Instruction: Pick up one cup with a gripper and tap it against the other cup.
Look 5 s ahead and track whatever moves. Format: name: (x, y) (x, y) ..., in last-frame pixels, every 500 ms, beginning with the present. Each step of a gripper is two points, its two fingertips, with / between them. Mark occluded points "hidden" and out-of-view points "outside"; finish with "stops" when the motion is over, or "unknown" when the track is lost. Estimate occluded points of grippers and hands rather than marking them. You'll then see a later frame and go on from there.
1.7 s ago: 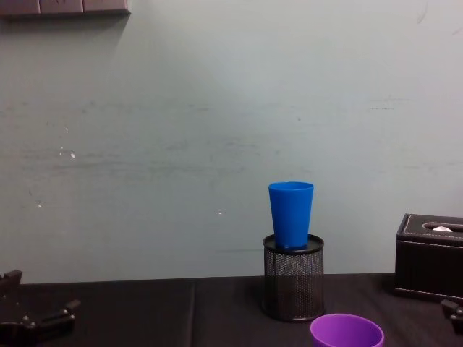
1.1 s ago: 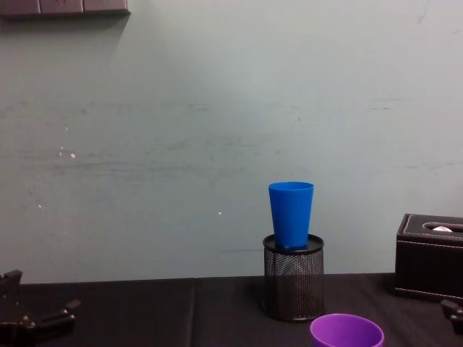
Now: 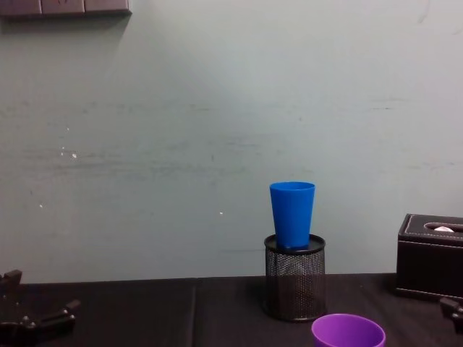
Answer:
robot's right gripper: (445, 308)/outside outside outside outside outside/(381, 341) outside/(369, 336) outside/(364, 329) outside/(351, 323) stops

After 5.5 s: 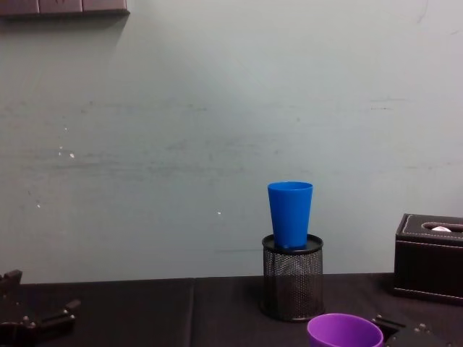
purple plastic cup: (344, 346) (344, 346) (344, 336) (347, 284) (343, 225) (339, 210) stops
robot's right gripper: outside/(345, 326) outside/(344, 328) outside/(341, 320) (322, 264)/(347, 241) (311, 194)/(334, 178) (309, 188)/(332, 172) stops

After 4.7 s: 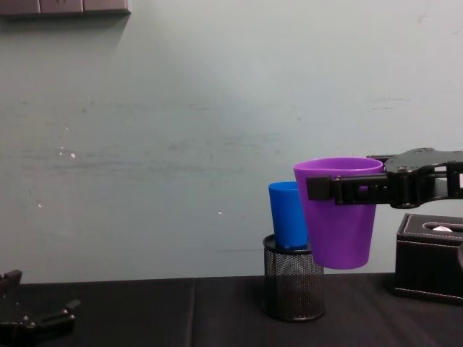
purple plastic cup: (339, 211) (339, 211) (321, 213) (313, 220) (311, 222) (314, 214) (311, 201) (311, 196) (311, 192) (312, 189) (311, 187)
robot's right gripper: (308, 189)/(332, 172) (308, 189)/(332, 172) (291, 189)/(314, 176) (283, 196)/(308, 185) (285, 204)/(312, 193) (291, 194)/(318, 186) (288, 181)/(316, 174) (287, 178)/(315, 172) (290, 174)/(318, 169) (290, 170)/(318, 165) (288, 167)/(316, 162)

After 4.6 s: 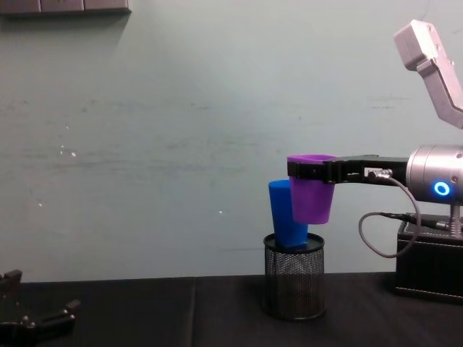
purple plastic cup: (312, 188) (310, 187) (309, 187) (309, 187) (309, 187) (309, 187) (309, 187) (309, 187) (310, 188) (315, 195) (323, 206)
robot's right gripper: (289, 169)/(318, 164) (287, 167)/(315, 162) (287, 167)/(315, 163) (287, 168)/(315, 163) (287, 168)/(315, 163) (287, 168)/(315, 163) (287, 168)/(315, 163) (287, 168)/(315, 163) (287, 168)/(315, 163) (291, 174)/(319, 169) (298, 183)/(325, 176)

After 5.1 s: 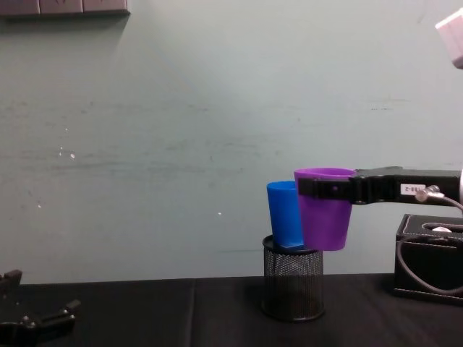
purple plastic cup: (325, 208) (330, 236) (336, 265) (341, 293) (340, 314) (339, 333) (336, 344) stops
robot's right gripper: (300, 187)/(327, 179) (314, 214)/(339, 201) (317, 252)/(340, 234) (315, 278)/(338, 256) (314, 306)/(335, 279) (314, 323)/(336, 295) (311, 339)/(332, 310) outside/(330, 320) outside/(330, 327) outside/(334, 324) (311, 316)/(342, 281)

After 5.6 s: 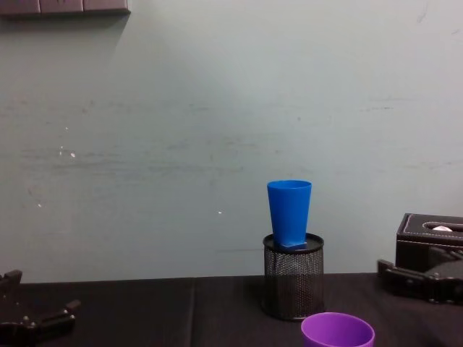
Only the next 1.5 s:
robot's right gripper: (380, 269)/(430, 255) (392, 278)/(443, 269) stops

